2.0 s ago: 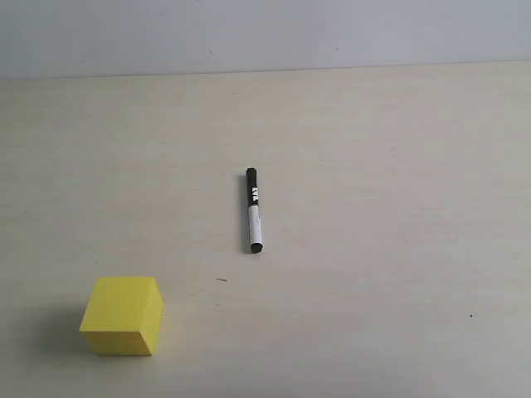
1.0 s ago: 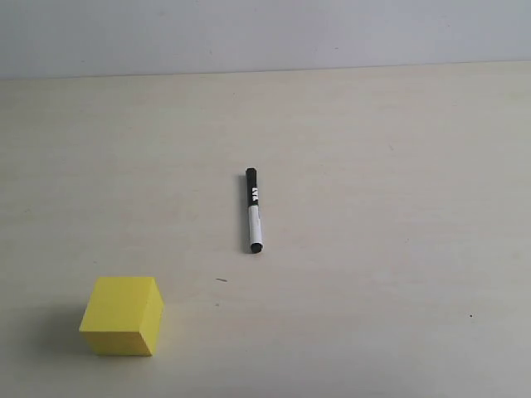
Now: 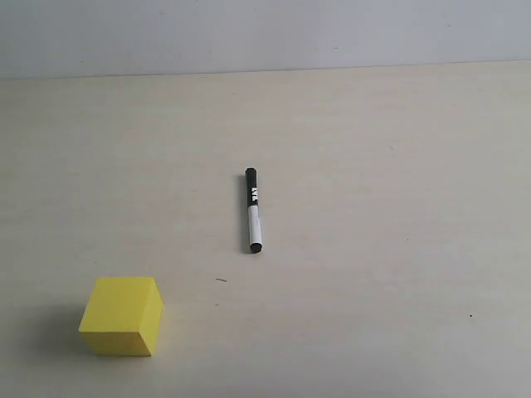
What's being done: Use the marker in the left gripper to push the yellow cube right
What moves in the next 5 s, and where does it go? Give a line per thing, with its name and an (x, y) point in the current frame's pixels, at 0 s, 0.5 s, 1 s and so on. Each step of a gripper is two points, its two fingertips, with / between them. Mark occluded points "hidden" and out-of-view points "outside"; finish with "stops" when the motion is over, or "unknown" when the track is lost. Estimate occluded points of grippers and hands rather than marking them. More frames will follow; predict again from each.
black and white marker: (254, 210) (254, 210) (254, 210) (254, 210) (254, 210) (254, 210) (254, 210) (255, 205) (233, 167) (134, 151) hidden
robot's left gripper: outside (178, 171)/(178, 171) (226, 206)/(258, 208) (237, 215)/(270, 216) (241, 222)/(273, 223) (241, 225)/(272, 226) (241, 225)/(273, 226) (248, 230)/(265, 231) (245, 169)/(261, 171) (48, 170)/(65, 178) outside

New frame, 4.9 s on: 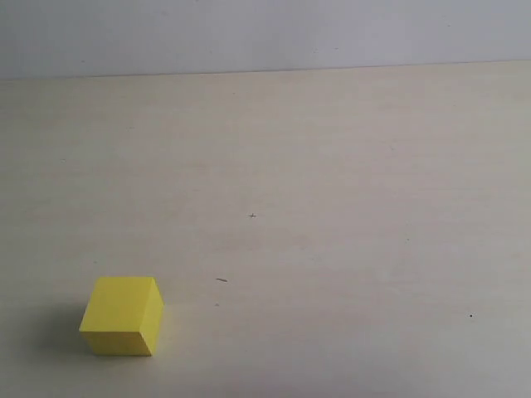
black and white marker: hidden hidden (1, 304) (16, 321) (51, 310) (86, 298) (80, 303) (79, 309) (89, 314) (123, 308) (176, 298)
yellow cube: (122, 316) (122, 316) (122, 316) (131, 316) (154, 315) (177, 314) (186, 314) (207, 316) (227, 317) (257, 321) (282, 321)
robot's left gripper: outside outside outside outside (35, 326)/(26, 344) (40, 314)/(33, 332) (31, 307)/(24, 326) (98, 293)/(91, 312) (72, 308)/(65, 328) (107, 296)/(100, 315) (151, 301)/(147, 320)

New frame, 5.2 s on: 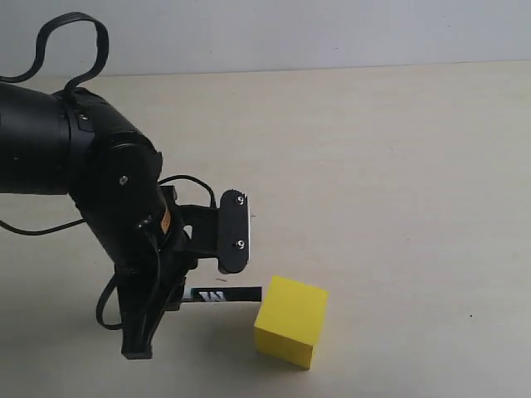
black and white marker: (199, 294) (179, 313) (183, 330) (212, 334) (200, 329) (212, 327) (262, 333) (290, 323) (285, 291) (292, 290) (320, 288)
yellow cube: (291, 321) (291, 321) (299, 325) (313, 327) (318, 328) (325, 326) (362, 318) (389, 307) (402, 292) (416, 289) (436, 287)
robot's left gripper: (174, 293)/(171, 312) (153, 309)/(148, 328) (156, 325)/(150, 345) (194, 332)/(189, 354) (166, 329)/(162, 349) (215, 316)/(216, 337) (204, 349)/(204, 371) (286, 305)/(289, 326) (262, 300)/(266, 319) (297, 285)/(301, 304) (285, 280)/(289, 298)

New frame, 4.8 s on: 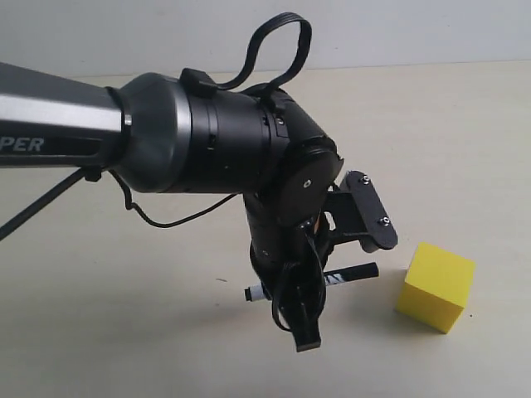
black and white marker: (312, 282) (331, 296) (338, 291) (340, 291) (369, 316) (335, 303) (255, 223) (254, 224) (253, 226) stops
yellow cube: (436, 287) (436, 287) (439, 288) (442, 290) (459, 297) stops
robot's left gripper: (292, 285)/(296, 303) (310, 299)/(313, 319) (278, 284)/(279, 303) (316, 303)/(317, 324) (346, 314)/(349, 335) (313, 302)/(316, 322) (244, 237)/(259, 245) (252, 223)/(268, 223) (253, 240)/(269, 238) (247, 244)/(263, 243) (247, 246)/(263, 245)

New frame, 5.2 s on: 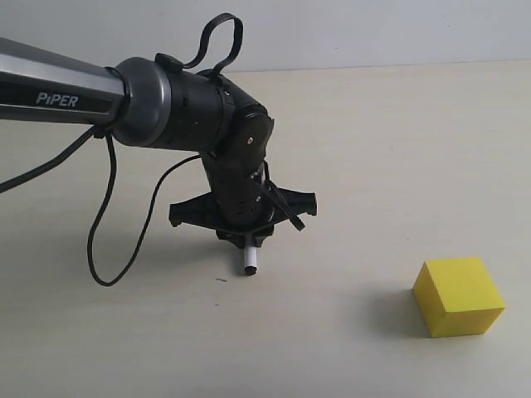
robot's left gripper: (247, 246)/(263, 245) (235, 246)/(275, 246) (242, 207)/(275, 210) (260, 129)/(261, 130) (63, 43)/(63, 43) (42, 28)/(42, 28) outside outside outside outside outside

